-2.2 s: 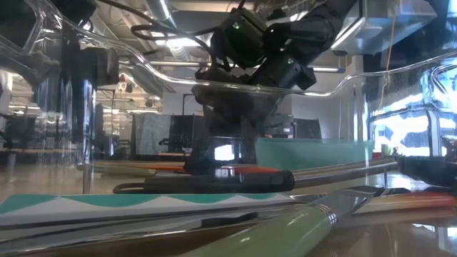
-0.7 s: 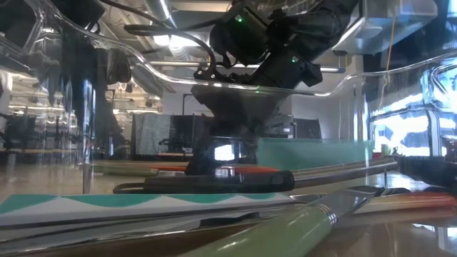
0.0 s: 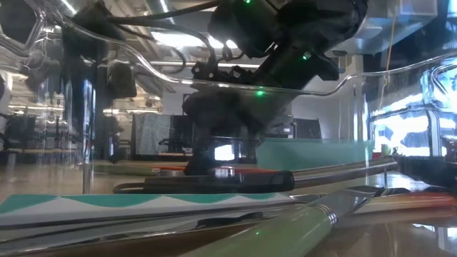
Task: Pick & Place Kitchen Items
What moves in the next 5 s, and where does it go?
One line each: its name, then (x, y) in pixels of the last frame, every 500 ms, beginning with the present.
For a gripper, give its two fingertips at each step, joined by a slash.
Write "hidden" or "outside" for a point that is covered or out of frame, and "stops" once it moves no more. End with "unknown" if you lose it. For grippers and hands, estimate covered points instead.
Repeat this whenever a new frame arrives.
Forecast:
green-handled knife: (154, 170) (154, 170) (154, 170) (153, 170) (152, 171) (153, 171) (155, 169) (154, 169) (152, 168) (148, 168) (142, 158)
robot's left gripper: (117, 162)/(111, 155) (139, 152)/(132, 146) (132, 177)/(125, 173) (121, 188)/(114, 187) (115, 188)/(113, 188) (117, 189)/(114, 189) (126, 181)/(124, 183) (129, 181)/(124, 184) (122, 187)/(118, 187) (115, 188)/(114, 188) (118, 170)/(117, 169)
robot's right gripper: (198, 196)/(201, 194) (198, 195)/(201, 192) (198, 195)/(201, 192) (198, 194)/(202, 190) (196, 188)/(204, 184) (195, 201)/(205, 197) (188, 203)/(198, 200) (189, 204)/(190, 204) (185, 200)/(186, 200) (177, 184)/(188, 187) (210, 107)/(217, 114)

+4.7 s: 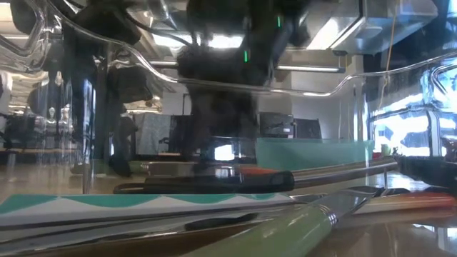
green-handled knife: (146, 168) (138, 137) (128, 32) hidden (204, 49) (201, 105) (197, 181) (196, 186) stops
green-handled knife: (296, 226) (296, 226) (296, 226) (296, 226) (296, 226) (241, 218) (166, 207) (161, 206) stops
teal and white patterned knife: (171, 205) (171, 205) (171, 205) (171, 205) (171, 205) (152, 198) (127, 188) stops
orange and white handled knife: (293, 214) (293, 214) (293, 214) (293, 214) (293, 214) (275, 207) (252, 198) stops
robot's left gripper: (116, 185)/(115, 185) (126, 145)/(124, 143) (156, 21)/(155, 16) outside (255, 27)/(260, 18) (157, 125)/(159, 123) (215, 79)/(233, 50) (196, 28)/(205, 17) (174, 82)/(180, 81) (171, 142)/(170, 145) (198, 138)/(199, 138)
robot's right gripper: (180, 153)/(197, 160) (212, 72)/(220, 81) (266, 20)/(272, 30) outside outside outside outside outside outside outside/(308, 11) (291, 35)/(303, 50)

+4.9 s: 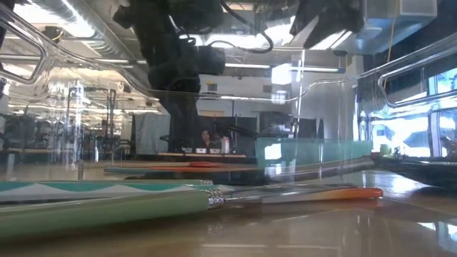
orange spatula: (211, 169) (211, 169) (211, 169) (210, 169) (209, 169) (194, 166) (196, 168) (196, 168) (196, 168) (197, 168) (201, 164)
robot's left gripper: (198, 139)/(199, 139) (216, 135)/(215, 131) (217, 162)/(215, 163) (214, 184)/(209, 184) (210, 185)/(209, 185) (211, 174)/(211, 173) (214, 165)/(215, 165) (213, 132)/(213, 131) (175, 146)/(173, 139) (153, 128)/(154, 121) (162, 106)/(166, 99)
robot's right gripper: (291, 33)/(304, 47) (293, 9)/(298, 30) outside/(294, 16) outside/(294, 15) outside/(294, 15) (301, 20)/(302, 43) (285, 89)/(291, 104) (262, 106)/(267, 117) (245, 163)/(249, 161) (252, 184)/(255, 181) (257, 185)/(258, 185)

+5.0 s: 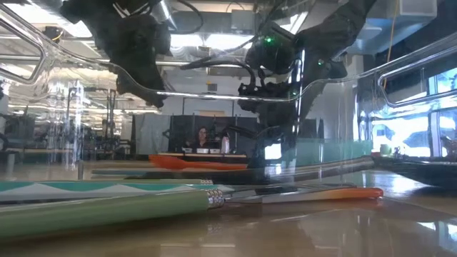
orange spatula: (201, 164) (200, 163) (201, 163) (200, 163) (198, 163) (197, 149) (201, 105) (218, 43) hidden hidden hidden
robot's left gripper: (162, 106)/(166, 99) (165, 121)/(163, 119) (180, 155)/(173, 155) (174, 176)/(169, 177) (165, 180)/(165, 180) (170, 159)/(169, 159) (179, 117)/(179, 116) (221, 33)/(221, 32) outside outside outside
robot's right gripper: (257, 185)/(258, 185) (263, 185)/(263, 186) (261, 185)/(262, 186) (259, 185)/(260, 185) (252, 172)/(256, 176) (246, 89)/(255, 105) outside/(251, 21) outside outside outside outside

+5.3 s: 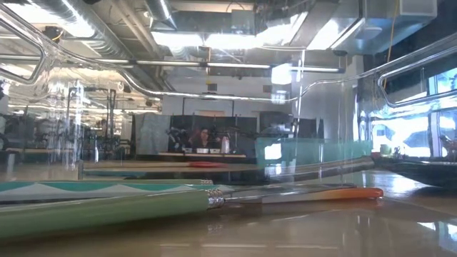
orange spatula: hidden hidden hidden hidden hidden (325, 25) (315, 54) (305, 89) (298, 118) (294, 136) (295, 136)
robot's right gripper: outside outside outside outside outside (294, 16)/(295, 17) (293, 52)/(293, 52) (296, 104)/(295, 104) (289, 137)/(288, 137) (287, 144)/(287, 143) (291, 144)/(290, 144)

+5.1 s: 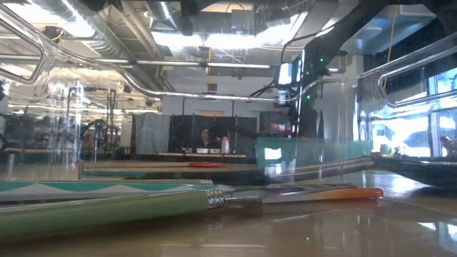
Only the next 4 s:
orange spatula: (295, 136) (297, 151) stops
robot's left gripper: outside outside outside (225, 0)/outside outside outside outside outside outside
robot's right gripper: (292, 145)/(292, 144) (293, 145)/(292, 143) (295, 140)/(296, 137) (279, 104)/(282, 104) (274, 70)/(275, 81) (286, 38)/(284, 59) (286, 17)/(284, 42) (325, 43)/(320, 55) (373, 80)/(360, 94)

